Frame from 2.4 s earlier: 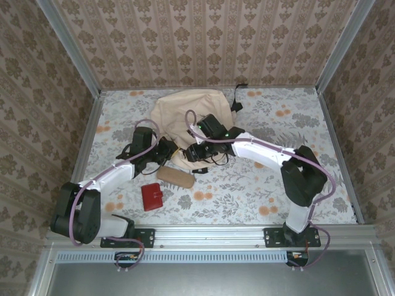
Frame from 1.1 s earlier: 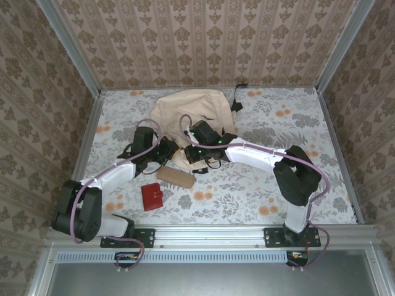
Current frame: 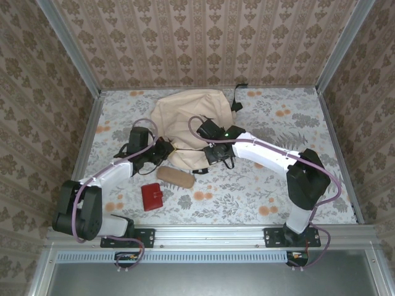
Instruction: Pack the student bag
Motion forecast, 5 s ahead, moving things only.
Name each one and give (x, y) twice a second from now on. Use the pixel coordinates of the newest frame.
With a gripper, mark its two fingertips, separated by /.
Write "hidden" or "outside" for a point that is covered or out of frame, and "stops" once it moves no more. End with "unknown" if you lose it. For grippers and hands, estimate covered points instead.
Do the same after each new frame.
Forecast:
beige backpack: (193, 126) (200, 127) (207, 130) (206, 130) (206, 130) (206, 132) (205, 133) (204, 133) (201, 133) stops
robot's left gripper: (173, 149)/(173, 149) (184, 134)/(184, 134) (186, 131)/(186, 131) (160, 140)/(168, 134) (177, 152)/(185, 142) (182, 155)/(183, 153) (180, 156)/(180, 155) (175, 155)/(175, 155) (170, 151)/(170, 151) (167, 150)/(168, 149) (166, 151)/(167, 150)
robot's right gripper: (217, 155)/(217, 155) (235, 149)/(235, 149) (219, 167)/(219, 167) (199, 160)/(199, 160) (196, 167)/(196, 167) (206, 168)/(206, 167) (216, 159)/(216, 159) (222, 155)/(222, 155) (220, 158)/(221, 158) (210, 158)/(211, 157) (217, 163)/(218, 163)

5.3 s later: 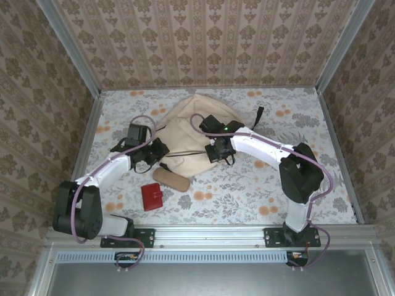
robot's left gripper: (166, 152)/(167, 151) (155, 151)/(166, 144) (180, 163)/(191, 156) (189, 173)/(193, 170) stops
robot's right gripper: (218, 156)/(219, 156) (207, 165)/(209, 164) (211, 154)/(222, 154) (212, 162)/(220, 163) (217, 167)/(222, 168) (208, 160)/(219, 160) (206, 161)/(217, 163) (209, 164)/(217, 166) (218, 171)/(222, 172) (211, 164)/(219, 167) (209, 168)/(215, 171)

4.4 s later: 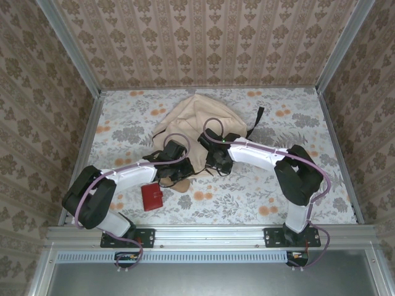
robot's right gripper: (212, 166)/(221, 169) (209, 166)/(216, 170) (214, 172)/(218, 174) (210, 164)/(219, 170) (210, 168)/(214, 171) (214, 170)/(217, 172) (213, 167)/(222, 170) (207, 171)/(217, 168) (203, 169)/(214, 166) (212, 162)/(213, 162) (226, 150)/(226, 150)

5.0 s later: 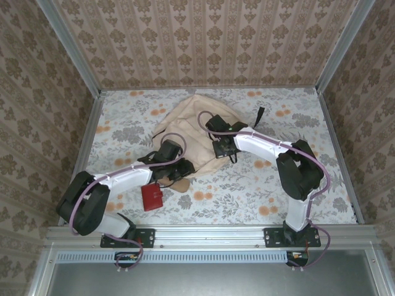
beige backpack: (198, 134) (215, 139) (224, 143) (224, 143) (223, 144) stops
robot's left gripper: (189, 172)/(192, 170) (179, 152)/(191, 147) (190, 140)/(202, 138) (220, 136)/(228, 135) (228, 135)/(233, 134) (230, 136)/(235, 134) (233, 132)/(238, 130) (235, 133)/(235, 133) (207, 132)/(207, 132) (182, 136)/(188, 134) (145, 156)/(161, 149)
robot's right gripper: (226, 150)/(226, 150) (261, 146)/(261, 146) (252, 133)/(264, 137) (242, 125)/(254, 128) (238, 131)/(243, 134) (242, 129)/(243, 130) (242, 129)/(242, 130) (242, 129)/(242, 130) (247, 131)/(247, 132) (247, 131)/(251, 134) (215, 144)/(236, 140)

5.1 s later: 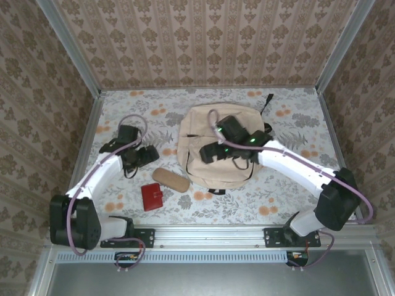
tan glasses case: (172, 180) (172, 180) (172, 180) (172, 180) (182, 172) (220, 147) (246, 150) (245, 149) (240, 148) (234, 148) (228, 145)
robot's left gripper: (138, 164)/(154, 156) (122, 172)/(139, 160) (120, 174)/(136, 160) (122, 173)/(137, 160) (125, 171)/(140, 157) (164, 143)/(181, 139) (200, 127)/(211, 124) (212, 125)/(217, 123) (213, 117)/(213, 117) (212, 115)/(212, 115) (210, 115)/(210, 115)
robot's right gripper: (204, 154)/(225, 147) (169, 195)/(181, 178) (166, 190)/(178, 173) (171, 186)/(180, 175) (174, 179)/(182, 170) (221, 149)/(233, 145) (240, 154)/(253, 152) (239, 152)/(252, 151) (237, 156)/(249, 153) (229, 168)/(240, 163) (224, 151)/(236, 146)

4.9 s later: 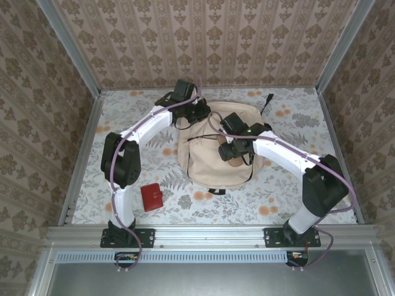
tan glasses case: (230, 148) (219, 135) (221, 143) (220, 139) (219, 135) (218, 132) (217, 131) hidden hidden hidden hidden
robot's left gripper: (210, 115)/(210, 115) (205, 116)/(205, 116) (205, 119)/(205, 119) (205, 117)/(205, 117) (204, 117)/(204, 117) (204, 118)/(204, 118) (204, 118)/(204, 118) (204, 118)/(204, 118) (204, 120)/(204, 120) (204, 122)/(204, 122) (202, 125)/(206, 122)
robot's right gripper: (225, 154)/(237, 149) (213, 142)/(228, 137) (222, 150)/(236, 149) (218, 156)/(224, 156) (222, 143)/(227, 144) (227, 140)/(227, 140) (222, 139)/(222, 139) (221, 137)/(222, 137) (218, 139)/(218, 139) (229, 130)/(230, 130) (230, 131)/(234, 134)

